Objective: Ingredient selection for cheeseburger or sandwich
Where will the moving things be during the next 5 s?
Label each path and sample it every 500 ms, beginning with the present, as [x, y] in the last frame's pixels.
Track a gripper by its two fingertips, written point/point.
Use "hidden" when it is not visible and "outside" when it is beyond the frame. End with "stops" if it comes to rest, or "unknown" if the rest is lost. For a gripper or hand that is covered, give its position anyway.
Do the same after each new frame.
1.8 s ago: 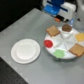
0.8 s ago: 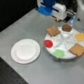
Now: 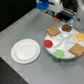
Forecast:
gripper: [47, 13]/[55, 16] [47, 16]/[54, 18] [48, 18]/[54, 18] [51, 21]/[56, 19] [51, 24]/[57, 20] [51, 26]/[56, 22] [52, 26]/[56, 21] [51, 27]/[56, 22] [50, 30]/[54, 25] [49, 30]/[53, 25] [49, 31]/[54, 25]

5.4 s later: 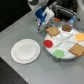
light brown bread slice: [53, 31] [53, 31] [51, 30] [47, 27] [43, 25] [36, 27] [32, 31] [27, 36] [26, 40] [25, 45] [25, 48]
gripper: [50, 30]/[53, 26] [51, 29]/[52, 28] [49, 28]/[50, 27] [46, 25]/[46, 24] [42, 22]/[42, 22] [34, 24]/[35, 24] [27, 29]/[28, 28] [25, 33]/[25, 33] [24, 37]/[24, 37] [24, 42]/[24, 42] [23, 45]/[24, 45]

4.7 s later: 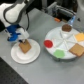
light brown bread slice: [25, 47] [24, 48] [24, 48] [24, 49] [24, 49] [25, 50] stops
gripper: [23, 44]/[24, 44] [22, 46]/[23, 46] [22, 46]/[23, 46] [22, 46]/[23, 46] [22, 47]/[23, 47] [22, 47]/[22, 47] [18, 47]/[23, 47] [17, 45]/[22, 45] [19, 41]/[23, 40] [22, 36]/[26, 36] [29, 33]/[34, 35]

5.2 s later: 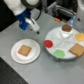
gripper: [33, 30]/[38, 33] [42, 25]/[48, 31] [45, 25]/[51, 31] [49, 27]/[56, 33] [55, 28]/[64, 34] [57, 29]/[66, 35] [58, 31]/[67, 38] [59, 33]/[68, 39] [59, 34]/[68, 40] [59, 35]/[68, 41] [59, 36]/[68, 42]

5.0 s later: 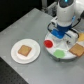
yellow cheese slice: [80, 37] [80, 37] [80, 37] [80, 37] [80, 37] [79, 36] [78, 34] [76, 32] [73, 31] hidden hidden
brown bread slice: [78, 50] [78, 50] [78, 50] [77, 50] [77, 50] [78, 50] [79, 48] [80, 46] [81, 43] [81, 41] [80, 38]
green lettuce leaf: [59, 54] [59, 54] [59, 54] [59, 54] [59, 54] [60, 54] [63, 55] [65, 55] [69, 54] [73, 53] [76, 52]
red tomato slice: [48, 44] [48, 44] [48, 44] [48, 44] [48, 44] [48, 45] [49, 46] [50, 48] [53, 50] [56, 52] [60, 53]
gripper: [59, 36]/[68, 42] [59, 36]/[68, 42] [59, 38]/[67, 44] [58, 38]/[67, 44] [58, 38]/[67, 44] [58, 38]/[68, 43] [57, 39]/[68, 43] [57, 40]/[68, 42] [57, 41]/[69, 42] [57, 42]/[69, 41] [58, 44]/[68, 40]

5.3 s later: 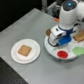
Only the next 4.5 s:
gripper: [58, 44]/[68, 40] [59, 44]/[68, 40] [59, 44]/[68, 40] [59, 44]/[68, 40] [59, 44]/[68, 40] [60, 41]/[70, 40] [60, 38]/[71, 37] [60, 32]/[72, 33] [60, 29]/[73, 33] [57, 27]/[69, 32]

